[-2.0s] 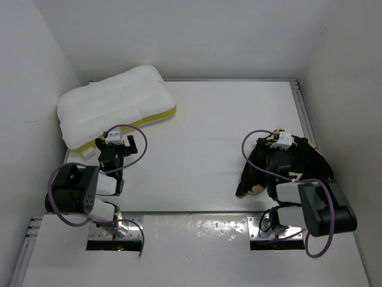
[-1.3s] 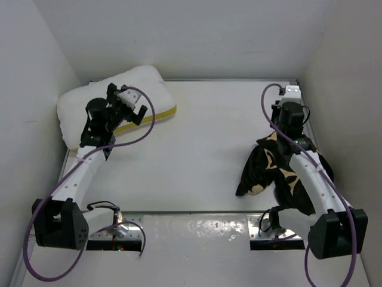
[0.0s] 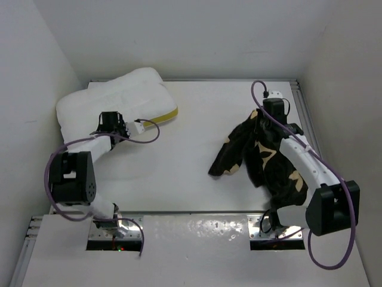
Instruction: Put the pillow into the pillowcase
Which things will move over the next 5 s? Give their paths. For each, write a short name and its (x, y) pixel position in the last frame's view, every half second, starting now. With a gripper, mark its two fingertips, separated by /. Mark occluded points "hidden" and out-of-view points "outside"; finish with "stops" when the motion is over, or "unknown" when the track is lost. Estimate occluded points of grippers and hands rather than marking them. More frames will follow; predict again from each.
white pillow with yellow edge: (114, 109) (116, 138) stops
black pillowcase with beige flowers: (265, 157) (246, 147) (243, 148) (243, 140) (243, 131) (240, 128) (233, 133) (227, 138) (227, 138) (227, 138) (228, 126)
robot's left gripper: (115, 134)/(115, 134) (127, 145)/(127, 167) (185, 135)/(186, 145) (205, 136)/(210, 151) (197, 151)/(197, 151) (172, 161)/(167, 168) (179, 155)/(172, 170) (173, 170)/(166, 184) (172, 180)/(166, 190) (180, 176)/(174, 186) (177, 173)/(177, 173)
robot's right gripper: (259, 125)/(259, 125) (229, 103)/(250, 104) (251, 138)/(268, 143) (252, 152)/(254, 153) (271, 109)/(271, 109) (262, 81)/(282, 88) (257, 130)/(264, 132) (244, 167)/(260, 173) (243, 173)/(257, 178) (250, 174)/(250, 174) (255, 157)/(255, 157)

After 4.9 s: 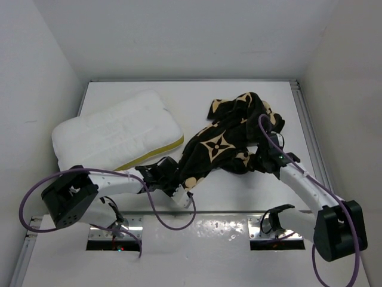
black pillowcase with beige flowers: (227, 138) (228, 100) (228, 103) (224, 123) (212, 141) (206, 148) (207, 147) (207, 145) (219, 140) (230, 138) (240, 136)
robot's left gripper: (176, 182)/(176, 183) (156, 70)/(156, 70) (145, 62)/(146, 62) (171, 142)/(172, 153) (148, 123)/(161, 143) (160, 124)/(166, 131) (159, 109)/(169, 125) (163, 116)/(163, 116) (180, 102)/(180, 102) (187, 112)/(187, 112) (179, 120)/(179, 120)
robot's right gripper: (252, 165)/(252, 165) (294, 79)/(294, 79) (324, 68)/(324, 68) (279, 46)/(279, 46) (143, 127)/(160, 121) (234, 108)/(238, 110) (247, 150)/(264, 159) (255, 136)/(255, 136) (299, 110)/(299, 110) (336, 75)/(336, 75) (278, 79)/(278, 79)

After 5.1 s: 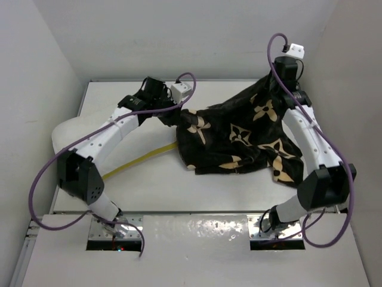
white pillow with yellow edge: (116, 139) (116, 139) (116, 139) (115, 138) (115, 136) (130, 138) (152, 150) (165, 160) stops
black pillowcase with beige flowers: (242, 136) (235, 132) (232, 130) (232, 130) (232, 130) (232, 131) (233, 131) (233, 131) (233, 132) (233, 132) (235, 136)
robot's left gripper: (180, 120)/(180, 120) (170, 94)/(177, 97) (160, 94)/(160, 94) (140, 145)/(144, 165) (138, 147)/(139, 153) (144, 131)/(144, 132) (183, 156)/(183, 156) (191, 144)/(189, 160) (181, 127)/(183, 135) (176, 132)/(180, 142) (195, 112)/(200, 132)
robot's right gripper: (274, 78)/(274, 78) (242, 65)/(259, 71) (246, 103)/(248, 103) (233, 149)/(252, 153) (238, 157)/(250, 162) (245, 158)/(245, 158) (241, 158)/(245, 158) (248, 156)/(252, 155) (234, 143)/(244, 142) (237, 138)/(237, 138) (225, 133)/(225, 133)

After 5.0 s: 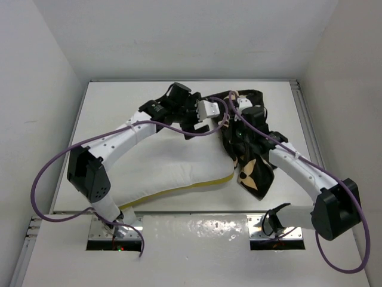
white pillow with yellow edge: (165, 160) (165, 160) (165, 160) (165, 160) (165, 160) (165, 160) (165, 160) (165, 160) (164, 159) (164, 154) (166, 151)
black pillowcase with beige flowers: (235, 136) (232, 140) (232, 141) (232, 141) (233, 141) (232, 141) (232, 141) (232, 141) (232, 141) (232, 142) (233, 145)
robot's left gripper: (196, 112)/(200, 132) (210, 119)/(212, 139) (224, 126)/(224, 126) (220, 125)/(220, 125) (214, 125)/(214, 125) (208, 121)/(210, 126) (198, 153)/(198, 153) (203, 165)/(198, 185) (203, 171)/(204, 172) (204, 150)/(204, 151) (207, 157)/(208, 162)
robot's right gripper: (225, 133)/(225, 133) (219, 143)/(219, 143) (222, 143)/(223, 143) (223, 156)/(235, 155) (234, 149)/(240, 151) (237, 150)/(237, 150) (231, 157)/(231, 157) (230, 158)/(230, 158) (231, 159)/(231, 159) (232, 163)/(232, 163) (223, 164)/(229, 163)

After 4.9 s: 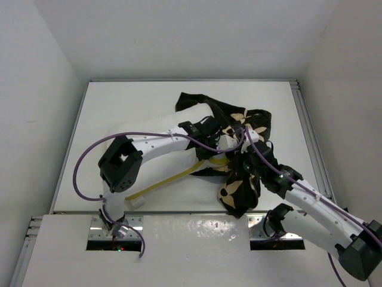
white pillow with yellow edge: (166, 151) (167, 152) (168, 152) (168, 152) (167, 151) (167, 152) (168, 154) (168, 154) (168, 154) (186, 157) (205, 160)
black pillowcase with beige flowers: (233, 145) (234, 147) (235, 149) (235, 149) (235, 149) (236, 152) (237, 153) (237, 153) (237, 153) (218, 130) (197, 105)
robot's left gripper: (207, 157)/(207, 157) (205, 152)/(207, 170) (188, 138)/(189, 141) (174, 104)/(185, 115) (183, 124)/(183, 124) (188, 124)/(188, 124) (187, 114)/(193, 120) (197, 95)/(205, 104) (211, 114)/(214, 118) (186, 107)/(186, 107) (161, 113)/(173, 123)
robot's right gripper: (229, 163)/(229, 163) (227, 160)/(236, 158) (229, 120)/(240, 120) (212, 105)/(221, 107) (207, 106)/(207, 106) (197, 111)/(197, 111) (193, 124)/(209, 124) (222, 135)/(238, 138) (221, 161)/(235, 166) (228, 122)/(229, 123) (216, 95)/(233, 100)

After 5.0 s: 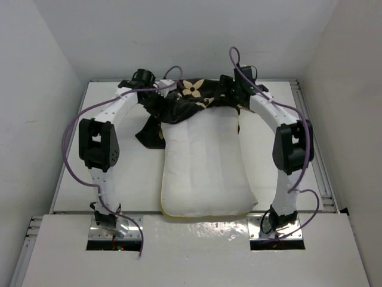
white pillow with yellow edge: (205, 160) (205, 160) (204, 160) (198, 158) (198, 152) (201, 150) (201, 151) (201, 150) (199, 154) (205, 159) (206, 171)
black pillowcase with beige flowers: (197, 105) (197, 105) (198, 104) (200, 104) (200, 104) (195, 106) (192, 107) (192, 107) (192, 109) (188, 117) (180, 131)
robot's left gripper: (159, 113)/(171, 122) (151, 123)/(152, 123) (147, 127)/(158, 134) (159, 137)/(159, 137) (163, 136)/(163, 136) (156, 154)/(157, 159) (178, 96)/(181, 103) (198, 98)/(207, 109) (208, 108)/(208, 108) (214, 121)/(214, 121) (200, 141)/(200, 141)
robot's right gripper: (217, 97)/(235, 101) (209, 126)/(223, 125) (168, 140)/(187, 138) (177, 133)/(177, 133) (184, 108)/(184, 108) (173, 118)/(191, 121) (223, 117)/(241, 122) (221, 133)/(235, 139) (222, 139)/(222, 139) (224, 130)/(224, 130) (225, 145)/(225, 145)

